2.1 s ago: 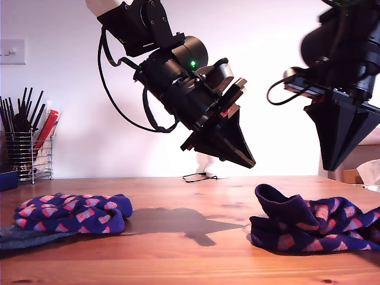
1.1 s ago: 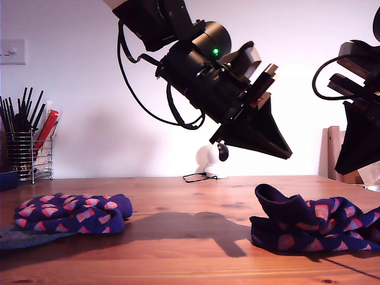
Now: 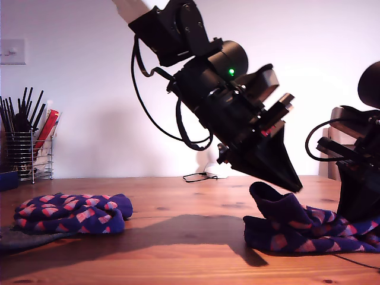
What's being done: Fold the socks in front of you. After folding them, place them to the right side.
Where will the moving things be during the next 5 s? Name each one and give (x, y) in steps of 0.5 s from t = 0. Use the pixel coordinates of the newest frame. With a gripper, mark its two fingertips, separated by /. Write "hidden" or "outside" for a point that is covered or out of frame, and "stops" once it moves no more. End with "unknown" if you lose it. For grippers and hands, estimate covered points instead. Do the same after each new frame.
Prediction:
purple sock with pink diamonds: (316, 227) (313, 230) (306, 229) (310, 230) (323, 231) (327, 233) (316, 228) (308, 225) (306, 225) (304, 225) (324, 217)
robot's left gripper: (305, 188)/(305, 188) (280, 237)/(281, 237) (263, 231)/(263, 231) (273, 228)/(273, 228) (294, 230)/(294, 230) (298, 229)/(298, 229) (281, 224)/(281, 224) (270, 172)/(270, 173) (208, 177)/(209, 177) (212, 163)/(212, 163) (205, 146)/(205, 146)
robot's right gripper: (339, 234)/(340, 234) (338, 232)/(338, 233) (331, 230)/(332, 230) (306, 203)/(307, 204) (306, 201)/(307, 201) (312, 204)/(312, 205) (302, 182)/(303, 183) (300, 172)/(300, 172) (296, 175)/(296, 176) (294, 224)/(295, 224) (295, 225)/(296, 225)

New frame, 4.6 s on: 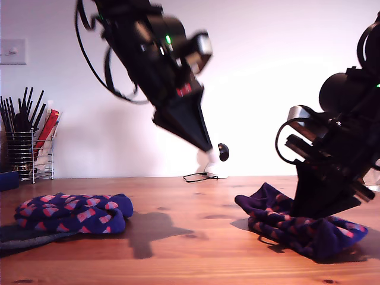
purple sock with pink diamonds: (303, 224) (329, 215) (350, 207) (356, 209) (362, 210) stops
purple sock with pink diamonds: (75, 214) (75, 214) (75, 214) (75, 214) (75, 214) (75, 214) (75, 214) (75, 214) (77, 214) (101, 217) (141, 224)
blue-gray ankle sock: (31, 232) (31, 232) (31, 232) (31, 232) (31, 232) (31, 232) (31, 232) (31, 232) (32, 232) (52, 233) (86, 238)
robot's left gripper: (211, 150)/(211, 150) (203, 147)/(204, 147) (202, 147)/(202, 147) (209, 141)/(210, 141) (199, 113)/(199, 113) (169, 119)/(170, 119) (128, 122)/(128, 122) (96, 165)/(96, 165) (82, 186)/(82, 186) (99, 213)/(99, 213) (161, 218)/(161, 218)
robot's right gripper: (291, 229)/(292, 229) (300, 222)/(301, 223) (363, 220)/(363, 220) (367, 219)/(367, 219) (334, 158)/(334, 158) (267, 139)/(267, 139) (248, 147)/(248, 147) (193, 144)/(194, 144) (174, 154)/(174, 155) (178, 160)/(182, 164) (204, 177)/(217, 185)

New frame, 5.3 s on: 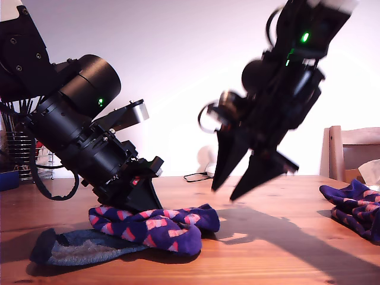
purple sock with pink diamonds: (156, 228) (156, 228) (156, 228) (156, 228) (155, 225) (152, 212) (150, 199) (150, 181) (151, 179) (153, 180) (154, 180)
blue-gray ankle sock: (97, 241) (97, 241) (97, 241) (97, 241) (98, 241) (100, 238) (103, 235) (116, 221) (118, 219) (121, 218) (123, 217)
robot's left gripper: (163, 218)/(163, 218) (163, 219)/(163, 219) (163, 219)/(163, 219) (163, 219)/(163, 219) (162, 220)/(163, 220) (155, 189)/(155, 188) (143, 155)/(144, 155) (131, 168)/(132, 168) (120, 224)/(120, 224) (121, 214)/(121, 215) (109, 189)/(110, 189)
robot's right gripper: (213, 191)/(229, 200) (202, 203)/(217, 213) (197, 209)/(213, 219) (193, 220)/(199, 224) (194, 216)/(195, 216) (181, 176)/(182, 177) (173, 143)/(174, 143) (168, 109)/(169, 109) (170, 104)/(171, 105) (183, 107)/(184, 107) (187, 107)/(187, 108)

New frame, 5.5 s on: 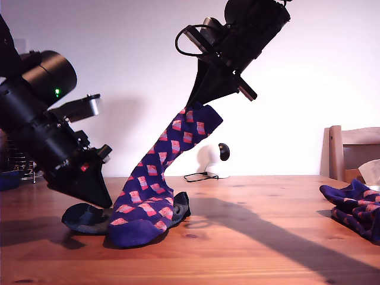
purple sock with pink diamonds: (156, 180) (156, 177) (150, 164) (135, 136) (134, 154) (141, 179) (148, 192) (152, 198) (157, 204) (153, 205) (152, 205)
blue-gray ankle sock: (126, 216) (131, 213) (132, 212) (127, 211) (120, 210) (110, 209) (103, 208) (98, 207) (93, 207) stops
robot's left gripper: (109, 207)/(109, 207) (115, 221)/(115, 221) (100, 211)/(100, 211) (91, 209)/(92, 209) (82, 207)/(83, 207) (66, 206)/(66, 206) (48, 208)/(48, 208) (63, 198)/(63, 198) (94, 192)/(94, 192) (81, 202)/(81, 202) (64, 218)/(65, 218)
robot's right gripper: (188, 108)/(189, 109) (188, 108)/(189, 109) (172, 88)/(173, 89) (149, 42)/(150, 43) (150, 57)/(151, 58) (171, 106)/(172, 107) (218, 148)/(219, 149) (218, 161)/(219, 161) (221, 160)/(222, 161) (217, 160)/(218, 160) (215, 160)/(216, 161)

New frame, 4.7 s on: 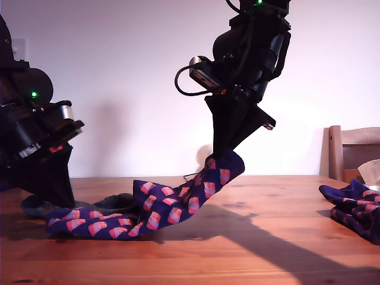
purple sock with pink diamonds: (151, 204) (152, 205) (156, 201) (151, 210) (149, 216) (154, 215) (151, 216) (147, 217) (151, 219) (162, 224) (166, 226)
robot's left gripper: (70, 209)/(70, 209) (67, 228)/(67, 228) (56, 231)/(56, 231) (52, 215)/(53, 215) (88, 195)/(88, 195) (117, 188)/(118, 188) (117, 205)/(117, 204) (102, 228)/(103, 228) (109, 233)/(109, 233) (144, 240)/(144, 239) (163, 186)/(164, 186)
robot's right gripper: (216, 160)/(217, 160) (220, 162)/(221, 163) (245, 168)/(246, 168) (239, 173)/(240, 173) (245, 213)/(246, 212) (247, 212)/(248, 212) (243, 212)/(244, 212) (240, 210)/(241, 210) (242, 207)/(243, 207) (245, 207)/(245, 206) (252, 207)/(253, 207)

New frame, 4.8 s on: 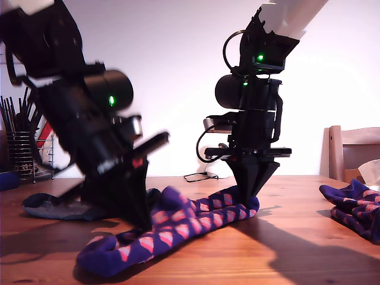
purple sock with pink diamonds: (166, 227) (167, 226) (167, 225) (168, 224) (166, 220) (170, 213) (174, 205) (182, 204) (198, 202) (229, 201) (236, 203)
robot's left gripper: (150, 232)/(150, 231) (170, 174)/(170, 174) (166, 189)/(166, 189) (175, 203)/(175, 203) (178, 200)/(178, 200) (170, 221)/(170, 221) (172, 218)/(172, 218) (194, 211)/(194, 211) (206, 212)/(206, 212) (243, 214)/(243, 213) (242, 198)/(243, 198)
robot's right gripper: (246, 206)/(247, 206) (256, 207)/(256, 207) (255, 207)/(256, 207) (253, 207)/(254, 207) (250, 207)/(251, 207) (252, 208)/(252, 208) (237, 148)/(238, 148) (217, 152)/(218, 152) (225, 156)/(226, 156) (247, 144)/(248, 144) (262, 142)/(263, 143)

